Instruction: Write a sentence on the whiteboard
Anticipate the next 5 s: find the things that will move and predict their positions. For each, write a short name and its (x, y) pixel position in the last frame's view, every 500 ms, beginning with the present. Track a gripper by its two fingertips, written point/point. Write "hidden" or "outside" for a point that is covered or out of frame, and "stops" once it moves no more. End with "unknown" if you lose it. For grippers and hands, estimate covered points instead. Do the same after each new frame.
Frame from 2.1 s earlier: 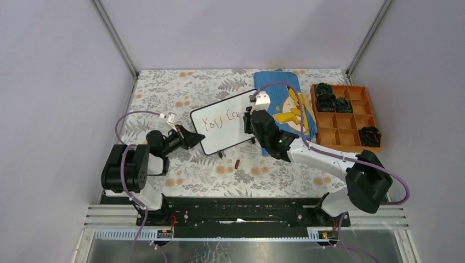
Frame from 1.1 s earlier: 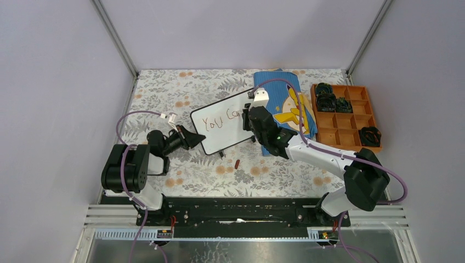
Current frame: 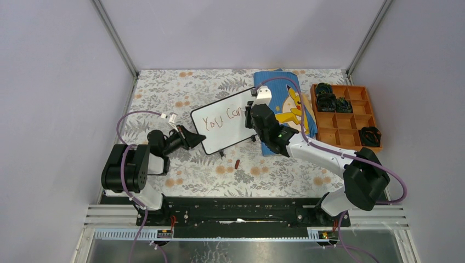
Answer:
marker pen: (248, 112) (251, 115) (242, 128) (231, 147) (226, 146) stops
robot's right gripper: (247, 112)/(249, 112) (250, 117)/(252, 117) (241, 126)/(243, 125) (229, 147)/(230, 146) (223, 143)/(225, 142) (222, 140)/(224, 139) (223, 139)/(225, 138) (224, 141)/(226, 140) stops

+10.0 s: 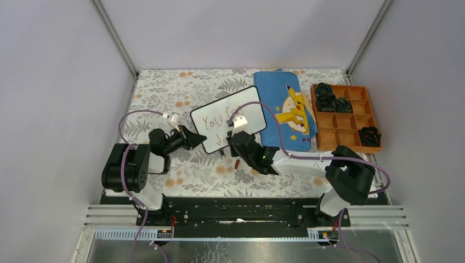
marker pen: (229, 139) (230, 139) (230, 138) (230, 136) (229, 136) (228, 136) (228, 136) (231, 137) (237, 135) (246, 130) (243, 131)
robot's right gripper: (230, 142)/(231, 141) (231, 142)/(233, 141) (232, 141)/(234, 140) (231, 137)/(233, 137) (231, 137)/(233, 136) (229, 138)/(231, 137) (229, 138)/(231, 137) (230, 141)/(232, 140) (243, 127)/(245, 127) (244, 128)/(246, 128) (242, 131)/(244, 130)

